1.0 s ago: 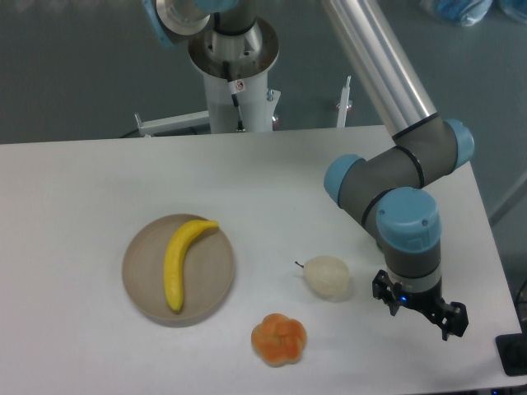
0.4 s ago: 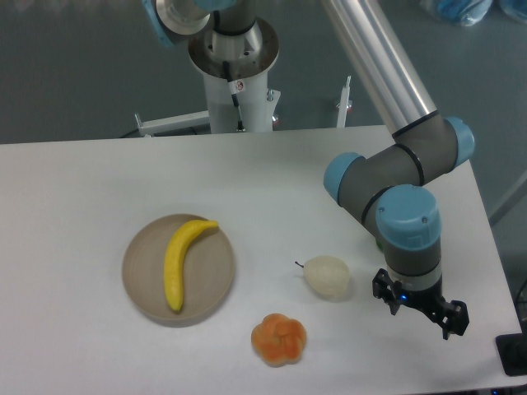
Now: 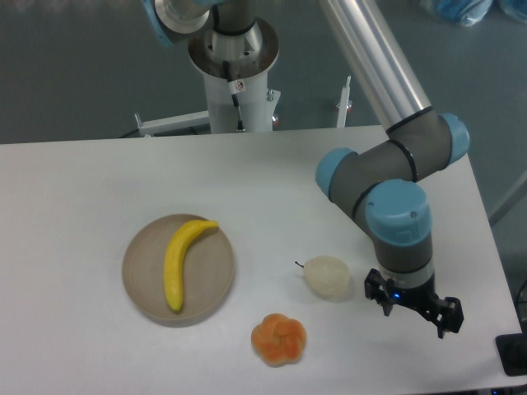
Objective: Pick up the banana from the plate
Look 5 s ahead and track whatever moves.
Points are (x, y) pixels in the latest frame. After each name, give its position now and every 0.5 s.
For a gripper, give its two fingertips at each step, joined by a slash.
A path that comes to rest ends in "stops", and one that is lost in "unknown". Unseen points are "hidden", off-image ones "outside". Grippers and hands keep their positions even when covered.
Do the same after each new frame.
yellow banana: (179, 258) (179, 258) (179, 258) (179, 258) (179, 258) (179, 258) (178, 258) (188, 260) (247, 245) (320, 230) (364, 220)
gripper: (444, 333)/(394, 312) (384, 287)/(334, 276) (301, 243)/(252, 239) (222, 245)/(177, 239) (198, 258)/(157, 249) (193, 261)/(153, 251) (177, 260)/(171, 259) (179, 261)/(173, 259) (240, 242)/(234, 240) (326, 227)/(320, 224) (367, 217)/(360, 214)

